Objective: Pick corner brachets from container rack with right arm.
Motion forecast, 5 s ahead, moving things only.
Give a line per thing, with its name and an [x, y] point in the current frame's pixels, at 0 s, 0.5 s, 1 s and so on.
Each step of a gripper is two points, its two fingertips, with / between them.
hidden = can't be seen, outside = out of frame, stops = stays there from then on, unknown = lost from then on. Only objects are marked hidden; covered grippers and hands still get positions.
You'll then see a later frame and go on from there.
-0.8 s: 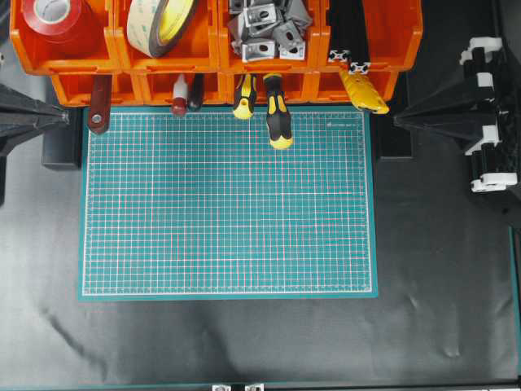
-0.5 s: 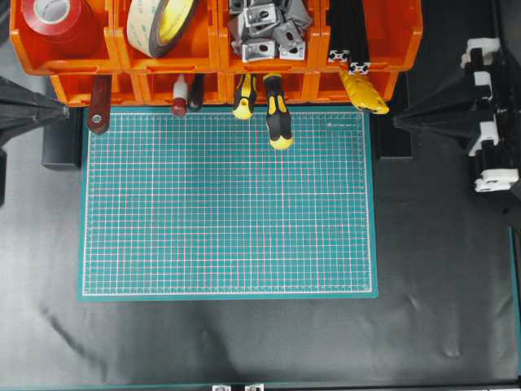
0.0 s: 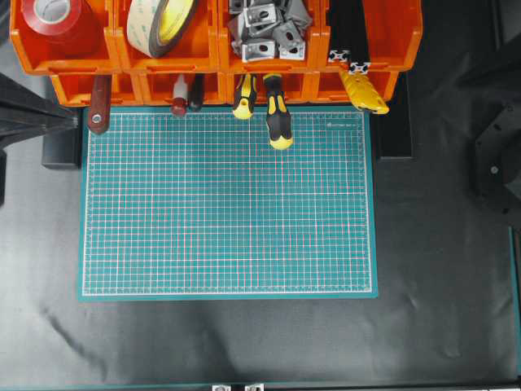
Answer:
silver corner bracket: [261, 15] [261, 15] [261, 15] [261, 15] [261, 15] [260, 16] [258, 17] [256, 19] hidden [291, 65] [278, 233]
silver corner bracket: hidden hidden hidden hidden hidden hidden hidden hidden hidden [295, 87] [283, 252]
robot's left gripper: [69, 102]/[68, 110] [79, 107]/[78, 115] [78, 109]/[77, 117] [75, 109]/[74, 116] [75, 109]/[74, 117] [76, 110]/[75, 118] [73, 106]/[73, 114] [73, 106]/[72, 113] [69, 105]/[68, 113] [64, 118]/[63, 126] [51, 118]/[50, 126]
robot's right gripper: [464, 84]/[464, 73] [432, 25]/[432, 12] outside [297, 12]/outside [269, 15]/outside [253, 15]/outside [252, 5]/outside outside outside [302, 89]/[301, 46] [289, 260]/[280, 229]

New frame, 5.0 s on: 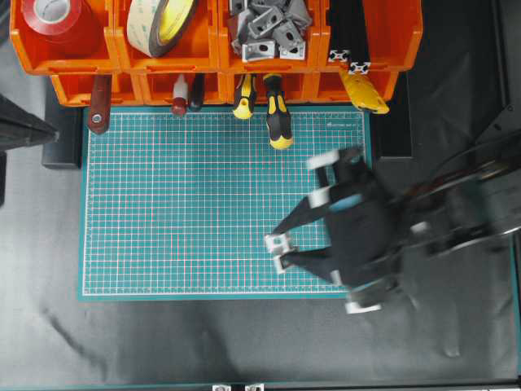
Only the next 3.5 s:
silver corner bracket: [277, 243] [246, 231] [230, 221] [225, 212] [225, 191] stops
silver corner bracket: [282, 261] [245, 246] [234, 238] [235, 231] [239, 229] stops
robot's left gripper: [50, 119]/[49, 127] [35, 122]/[33, 129] [35, 122]/[34, 130] [35, 123]/[34, 130] [35, 123]/[33, 130] [6, 121]/[5, 128] [0, 121]/outside outside
robot's right gripper: [286, 263]/[277, 232] [246, 261]/[236, 239] [230, 247]/[221, 225] [231, 249]/[214, 207] [238, 257]/[222, 206] [275, 275]/[262, 214] [364, 246]/[351, 178] [474, 180]/[460, 110]

